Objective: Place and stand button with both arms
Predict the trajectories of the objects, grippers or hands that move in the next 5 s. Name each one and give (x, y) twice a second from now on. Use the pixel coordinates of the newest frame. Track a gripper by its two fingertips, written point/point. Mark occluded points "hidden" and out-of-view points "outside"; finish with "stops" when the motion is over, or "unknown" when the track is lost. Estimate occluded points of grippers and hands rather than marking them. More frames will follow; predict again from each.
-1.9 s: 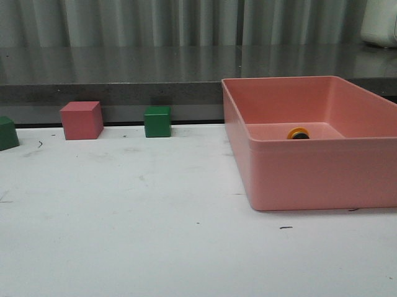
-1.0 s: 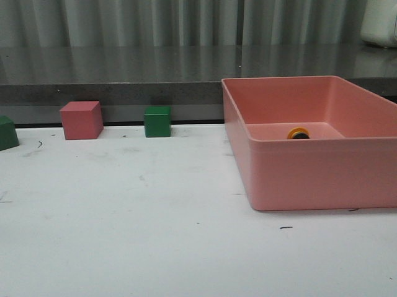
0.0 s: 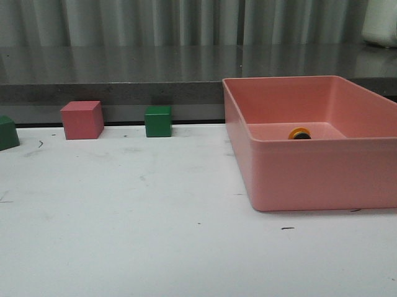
yellow-capped push button: (304, 148) (304, 148) (304, 148) (304, 148) (305, 149) (308, 139) (302, 92) (222, 88) (125, 130) (114, 164) (119, 183)
robot's right gripper: outside outside (369, 57)/outside (294, 101)/(335, 106) (283, 141)/(320, 145) (293, 153)/(316, 155) (289, 91)/(314, 94) (176, 71)/(203, 73) (82, 127)/(114, 128) (104, 190)/(133, 188) (94, 167)/(135, 167)

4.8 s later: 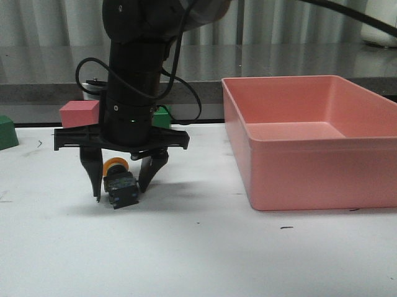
robot's left gripper: outside outside outside outside outside outside outside outside outside/(24, 58) (67, 138)/(110, 130) (100, 168)/(139, 161)
robot's right gripper: (101, 190)/(136, 189) (96, 99)/(112, 101) (145, 46)/(145, 46) (243, 8)/(243, 8) outside outside stops

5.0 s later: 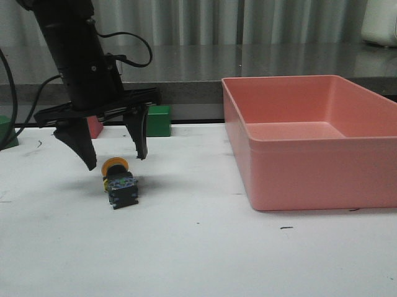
yellow-capped push button: (119, 183) (119, 183) (104, 179) (87, 144) (49, 110) (38, 125) (48, 171) stops
robot's left gripper: (100, 168)/(139, 160) (100, 185)/(134, 178) (98, 180)/(119, 177) (83, 142)/(104, 142) (45, 103)/(67, 102) (38, 107)/(56, 109) (51, 168)/(68, 170) (49, 168)/(73, 171) (53, 111)/(80, 112) outside outside

